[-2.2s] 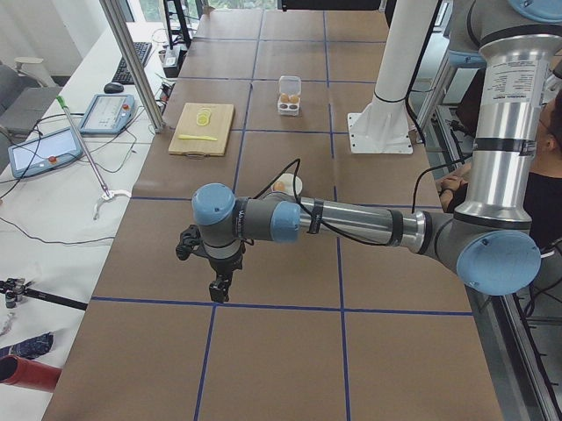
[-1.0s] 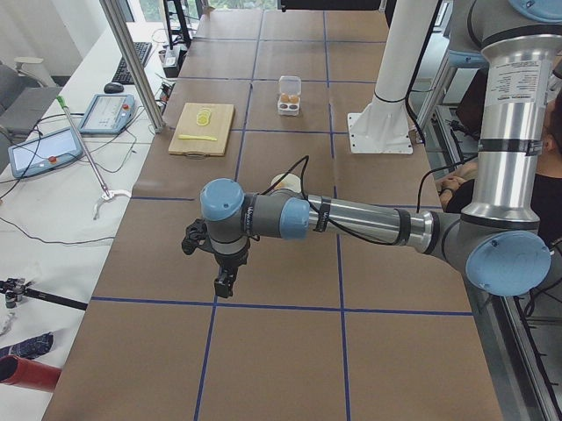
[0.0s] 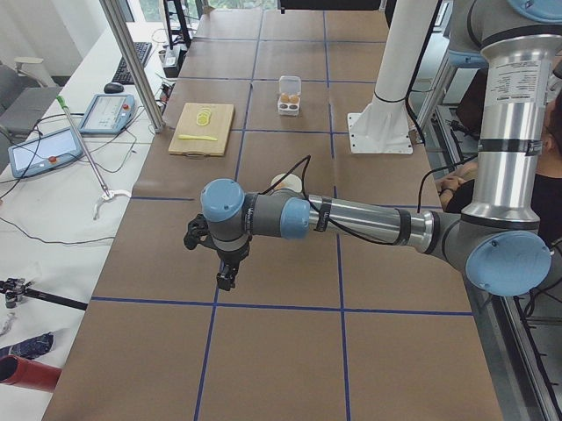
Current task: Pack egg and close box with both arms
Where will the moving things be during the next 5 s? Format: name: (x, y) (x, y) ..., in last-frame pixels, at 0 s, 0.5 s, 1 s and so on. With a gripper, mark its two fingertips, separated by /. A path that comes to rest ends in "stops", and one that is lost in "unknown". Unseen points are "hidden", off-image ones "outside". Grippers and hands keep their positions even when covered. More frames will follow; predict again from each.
robot's left gripper: (232, 281)/(245, 252) (228, 270)/(243, 243) (235, 245)/(248, 220) (254, 217)/(256, 192) (268, 201)/(263, 179) (282, 190)/(269, 172) (286, 189)/(270, 174) (290, 190)/(274, 176) (287, 189)/(273, 178) (287, 190)/(274, 180) (289, 193)/(276, 183)

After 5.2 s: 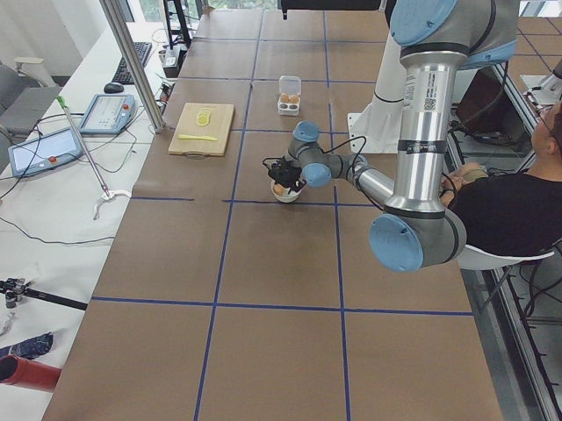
brown egg: (279, 187) (281, 189) (281, 191) (282, 191) (282, 191) (283, 188) (285, 176) (285, 148) (286, 126) (286, 114) (286, 102)
robot's left gripper: (289, 193)/(277, 184) (288, 193)/(277, 185) (288, 195)/(277, 186) (287, 195)/(278, 187) (287, 195)/(279, 188) (288, 193)/(280, 186) (291, 184)/(283, 177) (286, 153)/(279, 145) (291, 126)/(289, 118) (291, 108)/(291, 99) (294, 103)/(294, 95)

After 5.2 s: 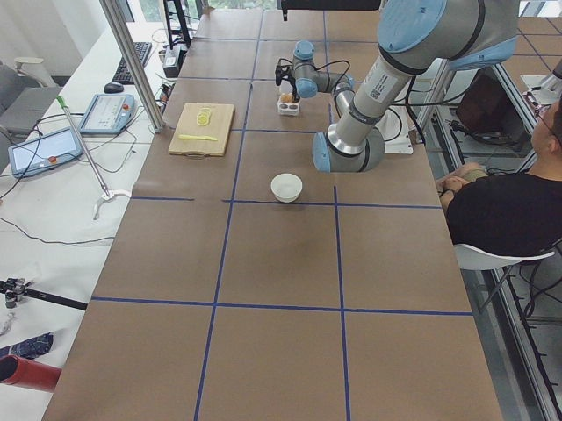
robot's left gripper: (294, 103)/(294, 94) (293, 103)/(293, 92) (284, 101)/(285, 90) (272, 111)/(274, 101) (255, 125)/(259, 115) (248, 129)/(253, 119) (235, 151)/(243, 141) (211, 206)/(225, 194) (212, 251)/(226, 235) (235, 292)/(249, 265) (241, 302)/(255, 273)
robot's right gripper: (286, 22)/(286, 18) (286, 25)/(286, 21) (284, 35)/(284, 31) (281, 67)/(284, 63) (284, 91)/(289, 88) (281, 76)/(287, 74) (269, 43)/(276, 42) (273, 19)/(276, 16) (280, 12)/(280, 7) stops

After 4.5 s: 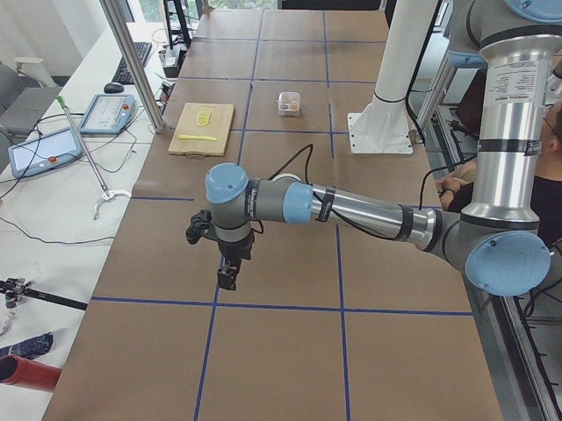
robot's left gripper: (235, 292)/(249, 265) (241, 302)/(255, 273) (237, 300)/(250, 270) (245, 316)/(255, 285) (254, 311)/(263, 280) (254, 304)/(264, 274) (252, 299)/(263, 270) (242, 300)/(253, 270) (240, 301)/(252, 271) (243, 304)/(254, 275) (249, 309)/(258, 279)

